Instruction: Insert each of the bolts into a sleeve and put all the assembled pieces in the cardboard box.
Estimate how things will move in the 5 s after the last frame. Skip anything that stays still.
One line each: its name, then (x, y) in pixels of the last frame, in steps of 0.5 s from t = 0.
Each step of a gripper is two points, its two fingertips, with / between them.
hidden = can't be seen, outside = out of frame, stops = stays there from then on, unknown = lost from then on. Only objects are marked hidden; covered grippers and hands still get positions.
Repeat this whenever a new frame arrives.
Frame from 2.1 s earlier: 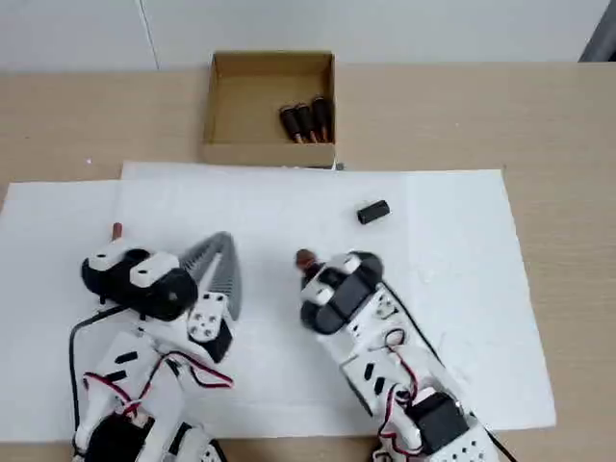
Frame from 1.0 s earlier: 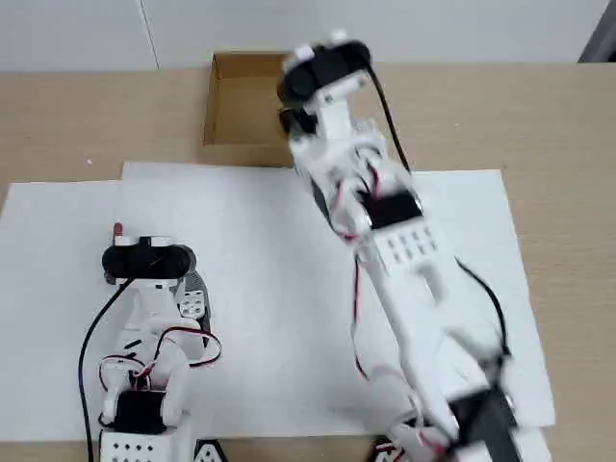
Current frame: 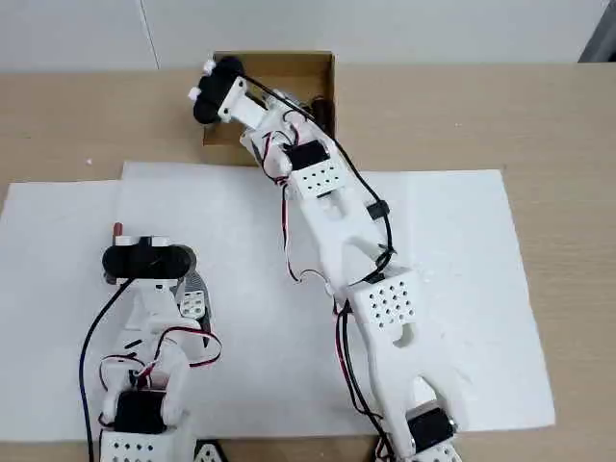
right gripper: (263, 111)/(279, 96) (257, 113)/(275, 87) (264, 118)/(287, 95) (289, 129)/(316, 110) (318, 132)/(348, 120) (328, 134)/(360, 127) (333, 160)/(369, 158) (340, 181)/(377, 188) (341, 195)/(379, 212) (348, 198)/(385, 218) (357, 198)/(388, 219)

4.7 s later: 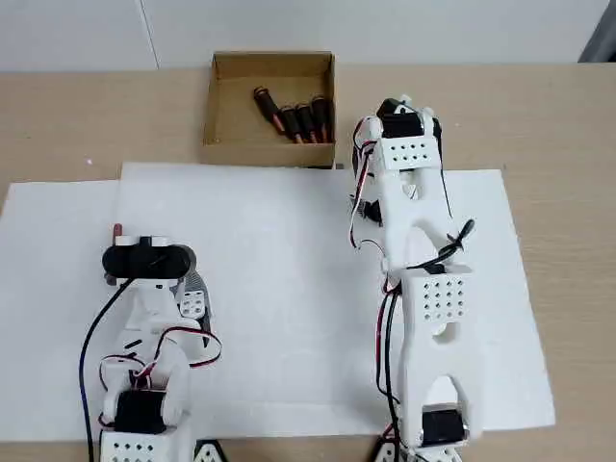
black sleeve: (380, 211) (383, 210) (385, 210) (384, 208) hidden hidden hidden (435, 280) (434, 270) (431, 264) (429, 260)
left gripper: (176, 247)/(185, 248) (176, 247)/(185, 248) (176, 247)/(185, 248) (176, 247)/(185, 248) (176, 247)/(184, 248) (175, 247)/(184, 248) (166, 247)/(175, 248) (153, 226)/(166, 226) (117, 227)/(138, 227) (104, 243)/(129, 241) (97, 260)/(126, 257)
right gripper: (352, 198)/(388, 218) (361, 198)/(389, 219) (368, 199)/(391, 219) (374, 198)/(391, 217) (388, 208)/(405, 223) (404, 220)/(423, 232) (420, 256)/(441, 266) (421, 274)/(445, 284) (420, 265)/(445, 275) (418, 259)/(443, 269) (417, 255)/(442, 266)

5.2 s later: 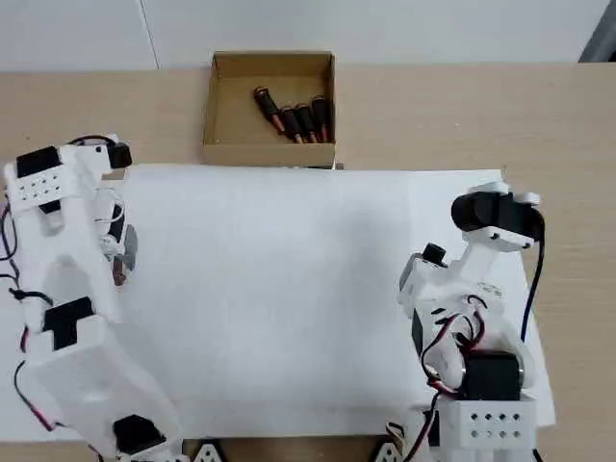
copper bolt: (118, 254) (117, 256) (115, 250) (123, 241) (129, 249) (137, 262) (141, 267) stops
left gripper: (99, 269)/(130, 267) (108, 270)/(127, 271) (110, 269)/(125, 269) (125, 254)/(140, 250) (137, 258)/(145, 248) (144, 266)/(150, 250) (149, 262)/(165, 240) (136, 240)/(168, 229) (120, 246)/(159, 253) (116, 250)/(145, 267) (128, 257)/(152, 278)

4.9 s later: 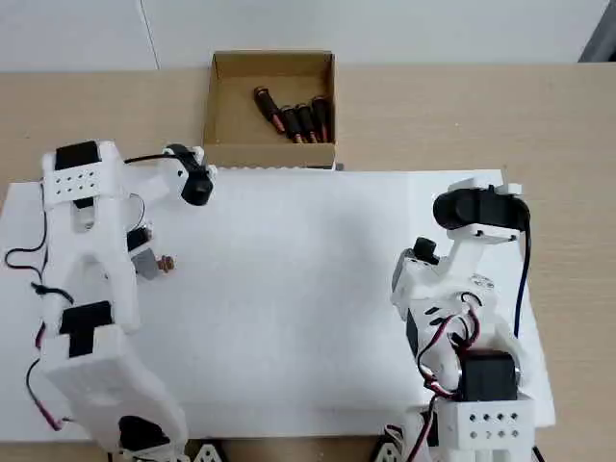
black sleeve: (423, 254) (423, 254) (423, 255) (425, 257) (430, 269) (409, 267) (374, 270) (339, 274) (304, 277) (295, 281) (290, 284)
copper bolt: (141, 269) (141, 268) (145, 265) hidden (191, 229) (185, 234) (200, 237) (215, 241) (230, 244) (243, 249) (257, 257)
left gripper: (124, 256)/(151, 279) (142, 261)/(156, 275) (152, 253)/(163, 265) (170, 217)/(182, 229) (191, 218)/(205, 227) (192, 212)/(206, 214) (199, 218)/(213, 216) (207, 224)/(221, 219) (215, 230)/(228, 221) (224, 233)/(239, 224) (232, 237)/(252, 230)
right gripper: (409, 250)/(435, 258) (409, 250)/(435, 258) (409, 251)/(436, 258) (411, 253)/(438, 260) (416, 269)/(443, 269) (396, 267)/(422, 265) (361, 272)/(386, 265) (326, 278)/(351, 266) (292, 283)/(316, 267) (283, 288)/(304, 268) (277, 292)/(297, 269)

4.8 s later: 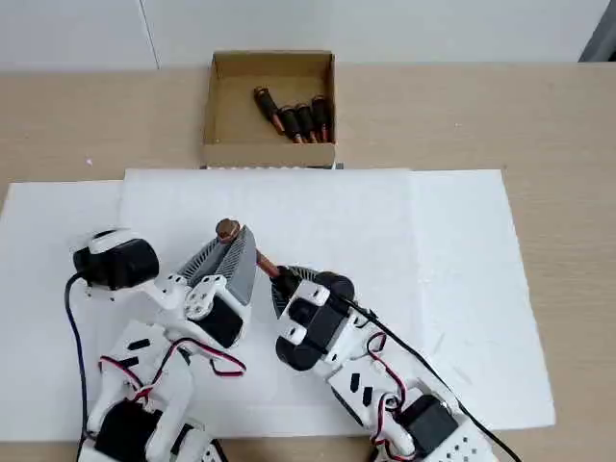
black sleeve: (290, 284) hidden hidden hidden hidden hidden (350, 179) (322, 100) hidden hidden hidden
copper bolt: (251, 252) (266, 265) (280, 278) (295, 292) (317, 258) (340, 224) (351, 177) (322, 98) hidden hidden hidden
left gripper: (229, 235)/(245, 226) (236, 240)/(261, 236) (243, 245)/(276, 247) (250, 250)/(292, 257) (231, 249)/(261, 254) (212, 247)/(230, 251) (196, 246)/(205, 248) stops
right gripper: (277, 292)/(296, 269) (278, 292)/(297, 269) (278, 293)/(298, 270) (279, 294)/(299, 270) (301, 261)/(324, 243) (324, 228)/(348, 216) (336, 182)/(361, 175) (301, 109)/(322, 99) (254, 120)/(274, 101) (231, 132)/(257, 89) (248, 122)/(275, 89)

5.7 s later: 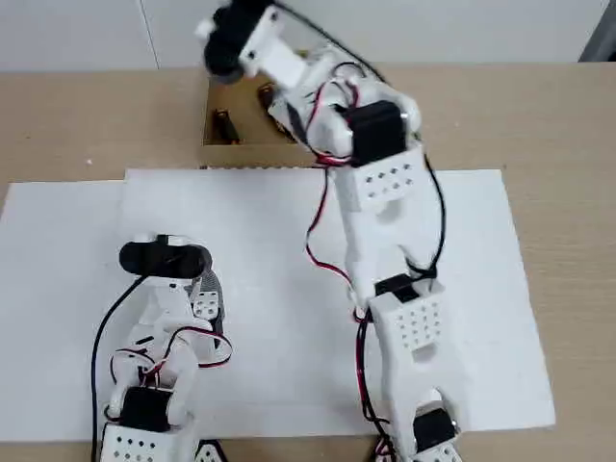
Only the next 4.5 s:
right gripper: (271, 109)/(299, 89) (317, 136)/(343, 122) (363, 164)/(387, 155) (409, 192)/(430, 189) (396, 251)/(407, 248) (398, 270)/(407, 267) (399, 276)/(408, 274) stops

